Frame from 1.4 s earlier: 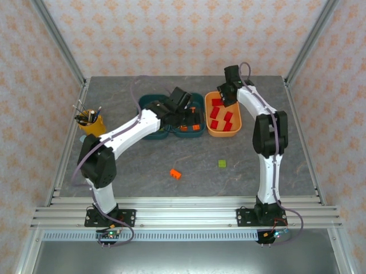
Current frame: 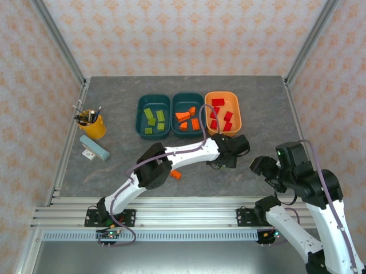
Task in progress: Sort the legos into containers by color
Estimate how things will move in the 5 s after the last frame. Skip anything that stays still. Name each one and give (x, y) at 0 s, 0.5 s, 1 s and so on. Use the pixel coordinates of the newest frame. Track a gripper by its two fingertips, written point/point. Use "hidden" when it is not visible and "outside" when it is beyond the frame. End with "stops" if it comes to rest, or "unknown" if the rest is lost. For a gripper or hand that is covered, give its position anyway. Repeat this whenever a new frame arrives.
small green lego: (222, 163) hidden hidden hidden (157, 105) stops
robot's left gripper: (213, 161)/(229, 162) (215, 163)/(223, 164) (208, 157)/(214, 157) (166, 116)/(172, 113) (154, 105)/(160, 102) (154, 106)/(159, 103) (152, 109)/(161, 104) (143, 106)/(156, 98) (123, 158)/(137, 148) (121, 173)/(134, 164) (129, 169)/(143, 160)
robot's right gripper: (254, 166)/(267, 176) (254, 166)/(267, 176) (245, 161)/(256, 169) (213, 138)/(223, 143) (183, 123)/(194, 125) (174, 111)/(186, 114) (175, 113)/(186, 115) (171, 140)/(183, 136) (174, 173)/(184, 164) (172, 176)/(179, 170) (174, 171)/(178, 168)

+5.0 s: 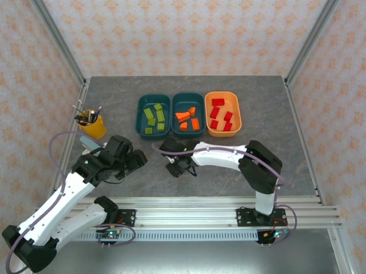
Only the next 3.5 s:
robot's left gripper: (129, 169)/(143, 160) (149, 141)/(164, 132) (153, 120)/(166, 111) (155, 113)/(168, 105) (141, 120)/(156, 112) (125, 135)/(146, 127) (101, 145)/(123, 141) (109, 128)/(129, 127)
robot's right gripper: (175, 171)/(178, 168) (185, 112)/(189, 113) (181, 100)/(185, 102) (180, 98)/(187, 103) (204, 93)/(214, 98) (231, 126)/(253, 131) (253, 134)/(275, 141) (252, 126)/(272, 132)

